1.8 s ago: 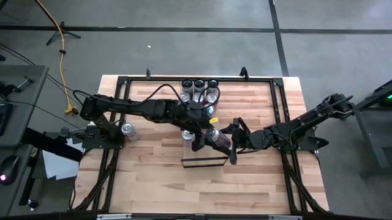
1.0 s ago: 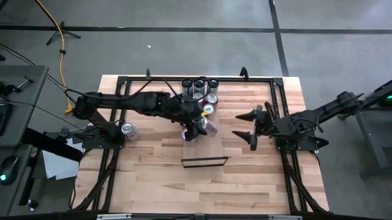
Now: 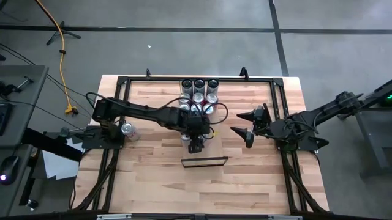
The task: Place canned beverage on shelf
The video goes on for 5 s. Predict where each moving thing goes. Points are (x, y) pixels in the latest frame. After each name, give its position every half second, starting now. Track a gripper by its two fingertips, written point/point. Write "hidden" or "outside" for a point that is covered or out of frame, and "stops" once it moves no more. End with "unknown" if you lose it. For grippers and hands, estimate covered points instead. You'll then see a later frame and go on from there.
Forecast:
robot's left gripper: (202, 131)/(203, 140) (202, 131)/(203, 141) (202, 131)/(203, 141) (203, 129)/(203, 141) (207, 125)/(208, 139) (207, 129)/(206, 145) (189, 129)/(190, 142) (190, 124)/(191, 138) (191, 122)/(192, 134) (190, 122)/(192, 135) (182, 114)/(181, 128)
robot's right gripper: (231, 127)/(237, 116) (231, 127)/(236, 116) (231, 128)/(236, 117) (231, 128)/(236, 117) (231, 128)/(236, 117) (223, 140)/(226, 128) (216, 143)/(217, 130) (211, 136)/(211, 135) (210, 134)/(210, 134) (208, 140)/(208, 140) (198, 146)/(198, 146)

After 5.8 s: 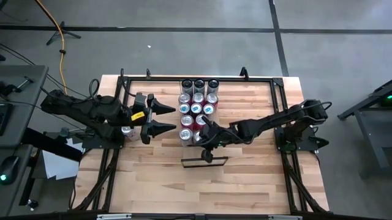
silver beverage can: (130, 131) (130, 131) (130, 131) (130, 131) (130, 131) (129, 131) (129, 131) (131, 132) (133, 134) (140, 137) (151, 141)
robot's left gripper: (176, 110)/(175, 123) (175, 112)/(175, 125) (166, 121)/(170, 131) (128, 121)/(135, 131) (130, 119)/(134, 130) (125, 120)/(128, 132) (122, 126)/(126, 136) (124, 126)/(133, 133) (125, 128)/(137, 133) (133, 134)/(144, 138) (148, 137)/(156, 144)
robot's right gripper: (196, 144)/(196, 144) (197, 142)/(197, 142) (221, 127)/(221, 127) (221, 127)/(221, 127) (218, 128)/(218, 128) stops

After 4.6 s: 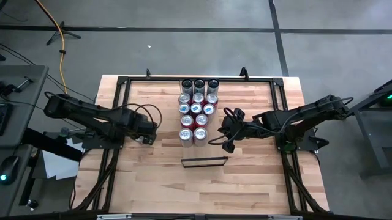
silver beverage can: (142, 137) (154, 142) (156, 142) (157, 142) (160, 142) hidden hidden (162, 145) (163, 143) stops
robot's left gripper: (135, 135)/(146, 140) (148, 137)/(156, 144) (144, 133)/(155, 137) (147, 137)/(159, 139) (150, 133)/(162, 134) (152, 135)/(164, 138) (152, 139)/(164, 142) (154, 138)/(162, 140) (154, 136)/(156, 145) (160, 133)/(162, 141) (160, 134)/(161, 142)

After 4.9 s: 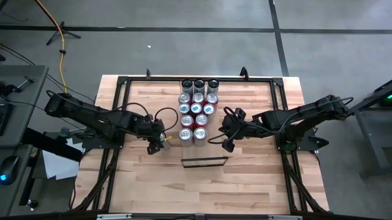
silver beverage can: (162, 141) (161, 141) (160, 141) (160, 141) (160, 141) (160, 141) (160, 141) (160, 141) (161, 139) (168, 126) (207, 118)
robot's left gripper: (160, 134)/(162, 142) (159, 133)/(161, 142) (159, 133)/(161, 143) (160, 130)/(162, 143) (154, 126)/(156, 140) (156, 129)/(155, 143) (157, 132)/(156, 145) (157, 134)/(156, 147) (156, 138)/(156, 146) (159, 114)/(161, 124) (200, 106)/(202, 117)
robot's right gripper: (219, 129)/(219, 129) (219, 129)/(219, 129) (219, 129)/(219, 129) (219, 129)/(219, 129) (219, 129)/(219, 129) (220, 129)/(220, 129) (220, 129)/(220, 129) (220, 129)/(220, 129) (220, 129)/(220, 129) (231, 122)/(231, 122) (236, 114)/(236, 114)

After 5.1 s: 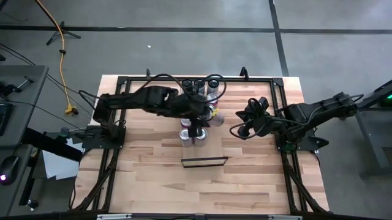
silver beverage can: (214, 117) (218, 114) (220, 118) (221, 123) (218, 131) (216, 133) (215, 134) stops
robot's left gripper: (206, 107)/(207, 118) (209, 104)/(212, 115) (209, 106)/(210, 117) (217, 113)/(218, 123) (215, 124)/(215, 133) (213, 126)/(213, 135) (212, 127)/(213, 138) (213, 126)/(213, 138) (218, 120)/(219, 133) (198, 94)/(200, 99) (163, 93)/(163, 93)
robot's right gripper: (236, 113)/(236, 113) (237, 112)/(237, 112) (236, 117)/(236, 117) (245, 116)/(245, 116) (247, 115)/(247, 115) (245, 115)/(245, 115) (242, 119)/(242, 119) stops

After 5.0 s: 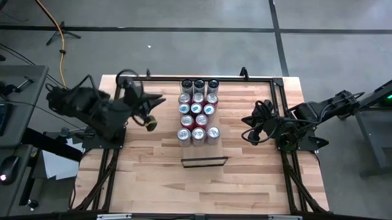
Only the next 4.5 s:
robot's left gripper: (163, 93)/(163, 93) (166, 103)/(166, 103) (146, 95)/(146, 95) (147, 98)/(147, 98) (147, 97)/(147, 97) (147, 97)/(147, 97) (147, 97)/(147, 97) (147, 97)/(147, 98) (148, 99)/(148, 99) (150, 101)/(150, 101)
robot's right gripper: (242, 120)/(242, 120) (241, 120)/(241, 120) (240, 120)/(240, 120) (241, 119)/(241, 119) (241, 120)/(241, 120) (245, 125)/(245, 125) (258, 118)/(258, 118) (258, 110)/(258, 110) (255, 110)/(255, 110) (250, 116)/(250, 116)

